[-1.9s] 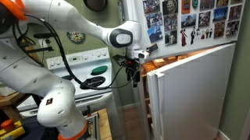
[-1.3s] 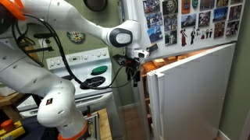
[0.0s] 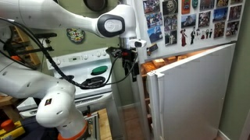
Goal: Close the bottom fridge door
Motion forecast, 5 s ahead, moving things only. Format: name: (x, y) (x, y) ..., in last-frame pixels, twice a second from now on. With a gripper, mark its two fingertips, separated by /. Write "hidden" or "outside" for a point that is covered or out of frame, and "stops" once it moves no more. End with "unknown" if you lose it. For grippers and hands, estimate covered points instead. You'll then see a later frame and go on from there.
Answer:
gripper: (135, 81)/(128, 76) (137, 78)/(128, 74) (145, 72)/(131, 70) (152, 70)/(135, 69) (154, 69)/(136, 69) (159, 66)/(140, 69) (163, 65)/(144, 69) (165, 63)/(146, 69) (165, 64)/(149, 71) (165, 70)/(151, 77) (163, 74)/(150, 80)

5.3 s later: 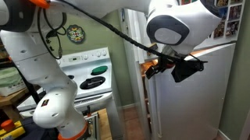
white lower fridge door: (190, 99) (187, 98) (186, 96) (185, 96) (185, 95) stops
gripper: (160, 72)/(148, 78) (154, 67)/(143, 73) (154, 65)/(143, 70) (157, 64)/(145, 70) (158, 65)/(145, 69) (154, 66)/(143, 71) (152, 68)/(142, 72) (149, 66)/(140, 71) (148, 66)/(139, 71) (151, 66)/(141, 71) (152, 62)/(138, 63)

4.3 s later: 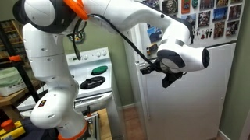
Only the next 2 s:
gripper: (150, 66)/(141, 71) (151, 63)/(138, 65) (153, 63)/(137, 63) (151, 65)/(133, 64) (150, 63)/(131, 63)

